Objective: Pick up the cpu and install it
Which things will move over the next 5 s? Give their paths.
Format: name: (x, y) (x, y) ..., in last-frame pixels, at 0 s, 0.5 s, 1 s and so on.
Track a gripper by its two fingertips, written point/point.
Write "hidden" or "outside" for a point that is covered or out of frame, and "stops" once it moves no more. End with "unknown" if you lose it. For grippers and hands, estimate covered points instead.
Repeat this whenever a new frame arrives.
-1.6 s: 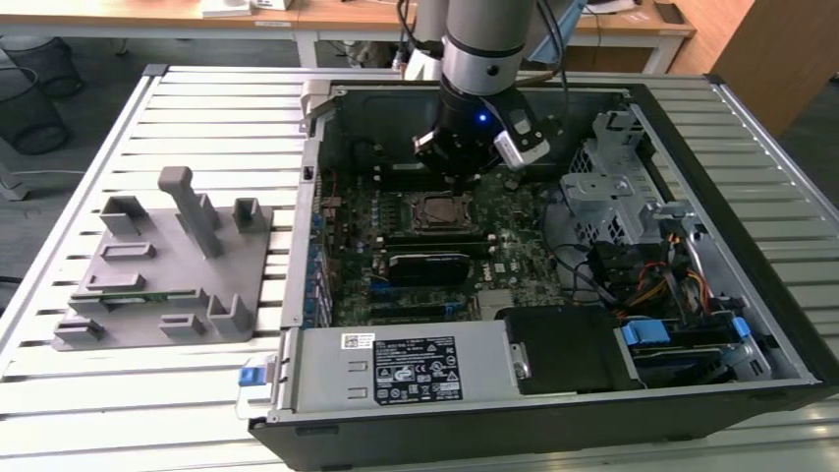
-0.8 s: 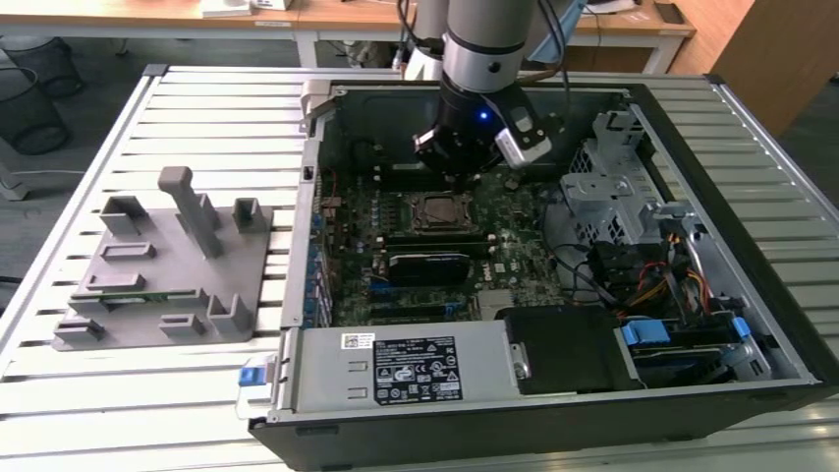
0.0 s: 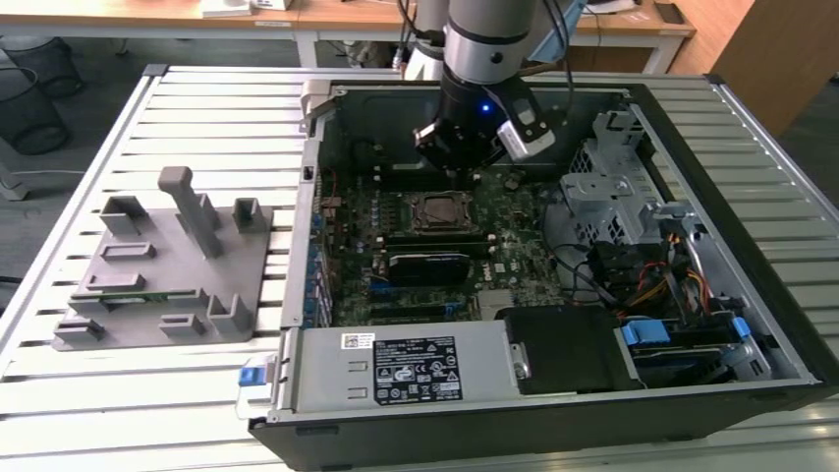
gripper: (457, 194)/(457, 194) (458, 198)/(457, 198) (458, 200)/(458, 200) (459, 204)/(459, 205) (460, 208)/(459, 208) (458, 208)/(458, 208) (457, 213)/(457, 213) (457, 216)/(457, 216) (455, 218)/(454, 218) stops

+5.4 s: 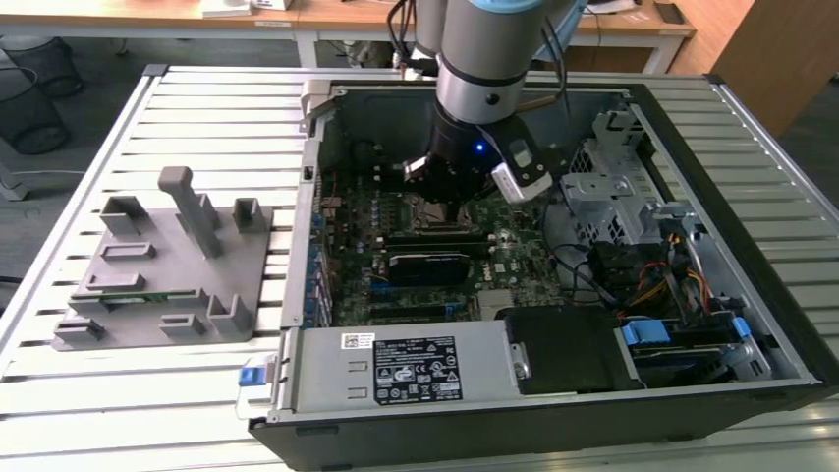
gripper: (448, 224)/(448, 224) (439, 225)/(439, 225) (435, 226)/(434, 226) (433, 229)/(432, 229) (432, 232)/(432, 232) stops

